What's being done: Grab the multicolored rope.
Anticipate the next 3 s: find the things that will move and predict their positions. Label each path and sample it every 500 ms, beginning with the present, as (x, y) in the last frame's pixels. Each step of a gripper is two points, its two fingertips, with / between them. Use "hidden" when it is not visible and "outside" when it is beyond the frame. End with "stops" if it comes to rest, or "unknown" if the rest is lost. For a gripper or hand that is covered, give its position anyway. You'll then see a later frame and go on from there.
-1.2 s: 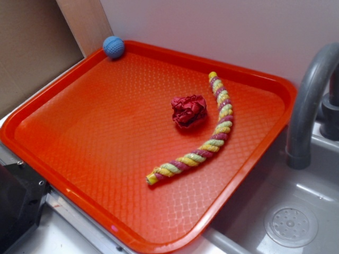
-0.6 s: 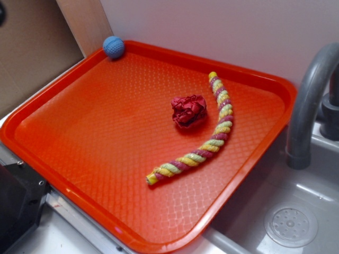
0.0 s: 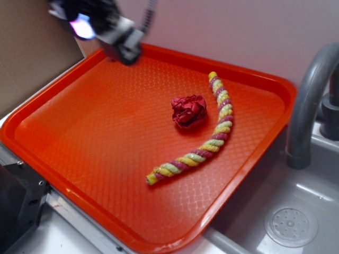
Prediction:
multicolored twisted rope: (211, 143) (211, 143) (211, 143) (211, 143) (211, 144) (196, 137) (157, 110)
crumpled red paper: (189, 111) hidden hidden hidden hidden hidden (176, 101)
robot's right gripper: (96, 41)/(127, 59) (164, 101)/(196, 131) (174, 135)/(203, 168) (180, 148)/(208, 183) (194, 166)/(209, 187) (176, 163)/(187, 178) (119, 80)/(133, 91)

